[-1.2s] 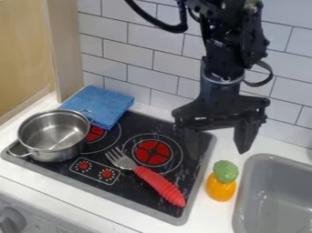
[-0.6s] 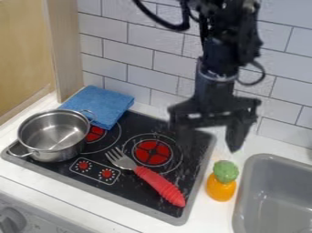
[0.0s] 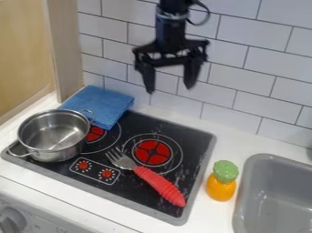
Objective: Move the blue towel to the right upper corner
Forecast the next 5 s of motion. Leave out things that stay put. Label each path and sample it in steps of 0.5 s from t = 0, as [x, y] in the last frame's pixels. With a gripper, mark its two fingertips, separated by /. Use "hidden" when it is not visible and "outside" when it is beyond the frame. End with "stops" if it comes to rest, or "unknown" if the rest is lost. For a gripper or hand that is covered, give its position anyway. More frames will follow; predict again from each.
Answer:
blue towel: [97, 107] [97, 107] [97, 107] [97, 107] [97, 107] [97, 107] [97, 107] [101, 108] [121, 115] [154, 127] [183, 140]
black robot gripper: [150, 94]/[189, 89] [113, 80]/[150, 75] [86, 80]/[121, 75] [73, 89]/[108, 84] [70, 101]/[104, 97] [70, 110]/[102, 107] [70, 112]/[102, 109] [75, 114]/[106, 111] [95, 121]/[127, 116] [129, 133]/[161, 128] [156, 145]/[190, 142]

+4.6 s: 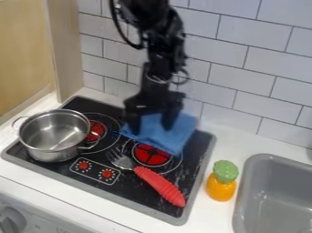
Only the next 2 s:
blue towel: [159, 130] [188, 142] [206, 149] stops
orange and green toy pineapple: [222, 181] [224, 184] stops
black robot gripper: [135, 135]/[167, 130] [162, 148]/[196, 145] [178, 156]/[213, 154] [179, 149]/[215, 147] [180, 142]/[217, 139]

